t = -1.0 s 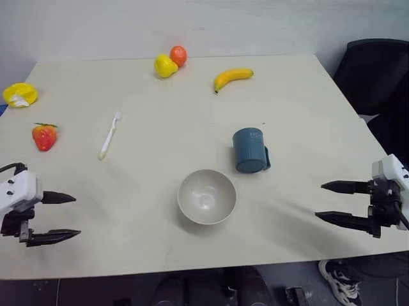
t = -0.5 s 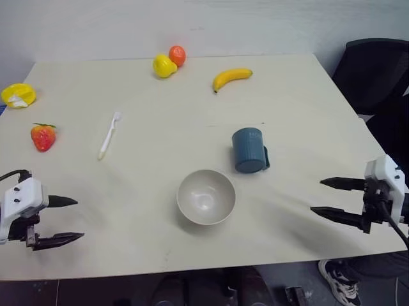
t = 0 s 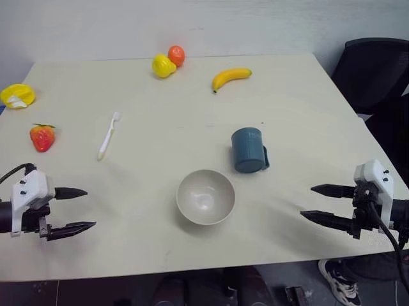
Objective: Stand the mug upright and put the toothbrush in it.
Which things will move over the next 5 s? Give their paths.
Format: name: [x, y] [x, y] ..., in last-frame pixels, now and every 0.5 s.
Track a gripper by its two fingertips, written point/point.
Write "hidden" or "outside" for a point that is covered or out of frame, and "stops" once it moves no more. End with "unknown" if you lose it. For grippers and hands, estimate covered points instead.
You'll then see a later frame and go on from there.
beige bowl: [206, 197] [202, 198] [203, 197] [229, 188] [321, 165] [330, 168] [327, 165] [350, 177] [343, 171] [336, 169] [326, 166]
blue mug: [250, 150] [245, 149] [244, 149] [245, 149] [244, 149] [246, 149] [244, 149] [246, 148] [241, 147] [236, 147] [212, 149]
white toothbrush: [109, 136] [103, 138] [101, 138] [104, 138] hidden hidden hidden hidden hidden hidden [88, 140]
left gripper: [88, 193]/[96, 223] [135, 172]/[137, 207] [144, 166]/[145, 201] [152, 159]/[154, 194] [171, 147]/[173, 182] [180, 143]/[181, 177] [178, 140]/[181, 173] [176, 138]/[180, 172] [176, 138]/[180, 171] [176, 137]/[180, 171] [159, 140]/[168, 170]
right gripper: [311, 189]/[300, 212] [261, 175]/[245, 183] [214, 194]/[212, 192] [240, 181]/[237, 179] [336, 167]/[333, 165] [351, 167]/[349, 165] [295, 142]/[293, 140] [273, 138]/[270, 137] [256, 152]/[254, 150] [251, 152]/[249, 151] [226, 148]/[224, 147]

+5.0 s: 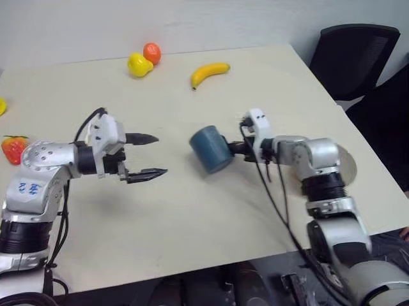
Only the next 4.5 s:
beige bowl: [326, 166] [325, 166] [325, 166] [330, 168] [339, 174] [339, 174] [339, 174] [340, 175] [343, 176] [345, 178]
blue mug: [212, 149] [153, 147] [164, 173] [164, 170] [174, 169] [174, 168] [174, 168] [174, 168] [177, 168] [180, 167]
white toothbrush: [88, 140] [86, 141] [86, 142] [92, 140] [104, 135] [103, 135] [105, 135] [112, 113] [136, 90] [175, 114]
left gripper: [159, 140]/[168, 170] [75, 144]/[100, 161] [78, 144]/[103, 163] [86, 131]/[108, 149] [124, 127]/[120, 131] [120, 127]/[117, 133] [112, 134]/[110, 138] [115, 113]/[114, 117] [139, 93]/[139, 97] [174, 120]/[178, 123]
right gripper: [226, 148]/[224, 147] [172, 133]/[170, 135] [182, 155]/[179, 157] [216, 151]/[204, 169] [254, 133]/[245, 165] [268, 125]/[255, 155] [270, 124]/[257, 155] [270, 131]/[258, 162] [269, 137]/[258, 167] [269, 134]/[257, 164]

